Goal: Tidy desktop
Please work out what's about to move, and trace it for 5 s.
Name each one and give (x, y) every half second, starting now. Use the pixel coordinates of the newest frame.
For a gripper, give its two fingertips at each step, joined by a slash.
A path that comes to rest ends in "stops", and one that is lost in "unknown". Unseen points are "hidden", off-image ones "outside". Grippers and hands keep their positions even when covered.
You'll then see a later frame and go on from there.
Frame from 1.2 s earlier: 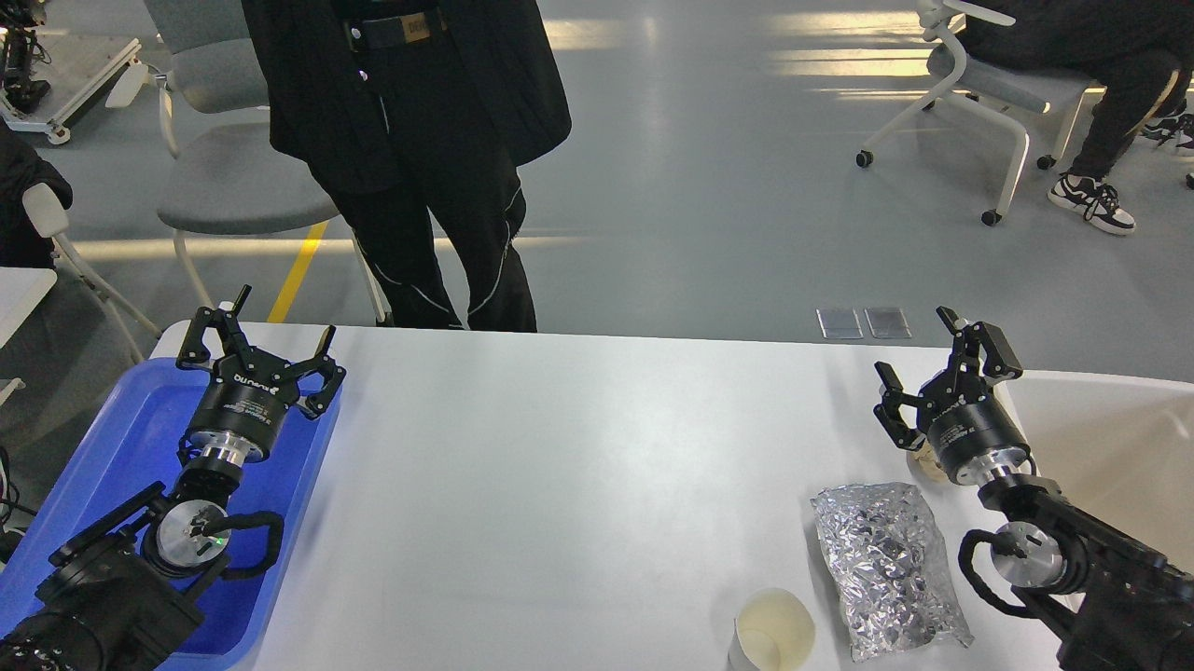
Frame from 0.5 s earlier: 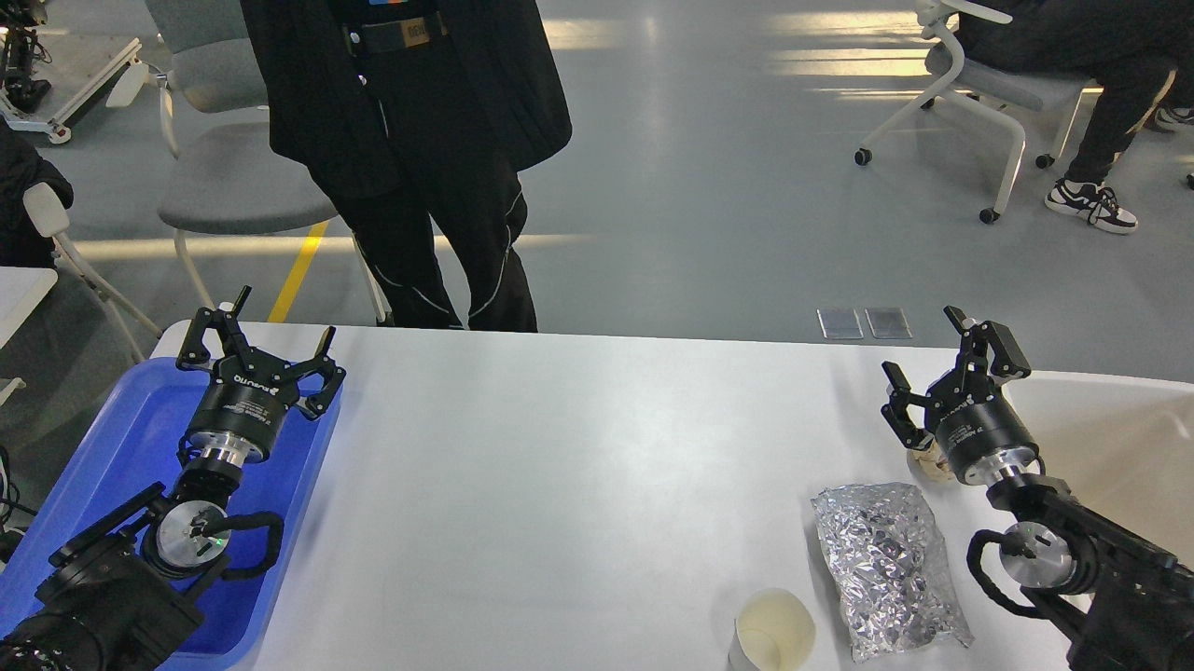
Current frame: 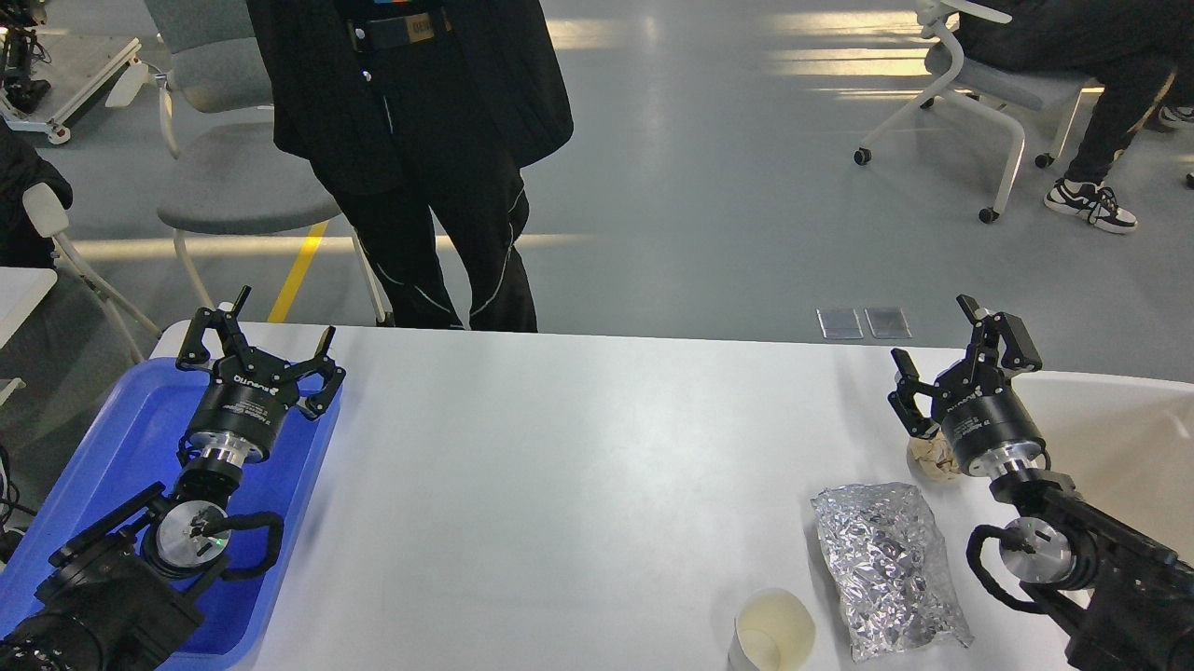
white paper cup: (770, 637) (770, 637) (770, 637) (770, 637) (770, 637) (770, 637) (770, 637) (770, 637) (781, 624) (795, 607) (815, 566)
robot's right gripper: (976, 294)/(913, 341) (1024, 291)/(958, 337) (1036, 288)/(971, 336) (1021, 268)/(973, 331) (905, 297)/(915, 366) (846, 474)/(907, 489) (751, 563)/(804, 533) (746, 610)/(789, 574) (765, 605)/(765, 605) (781, 603)/(781, 603) (810, 530)/(810, 530)

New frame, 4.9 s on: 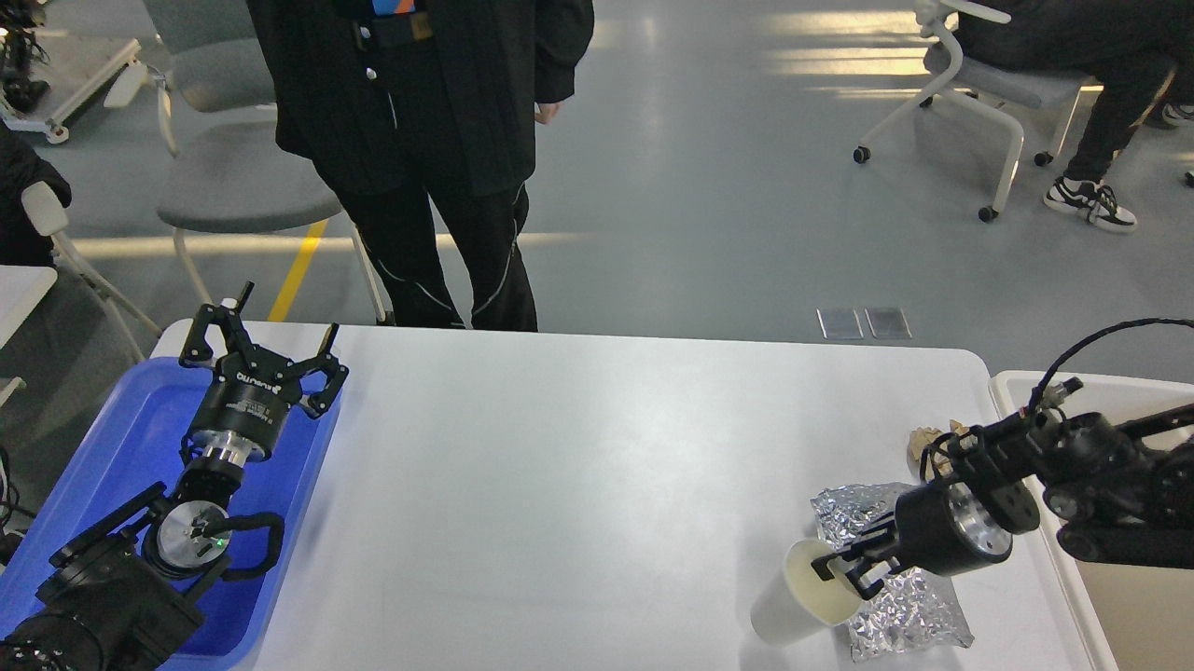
white paper cup: (806, 593) (849, 467) (892, 402) (987, 387) (1117, 396) (1164, 441) (1172, 501) (1180, 535) (1185, 537) hidden hidden
robot's right gripper: (803, 553)/(803, 553) (845, 438)/(845, 438) (883, 373)/(883, 373) (995, 362)/(995, 362) (1163, 382)/(1163, 382) outside outside outside outside outside outside

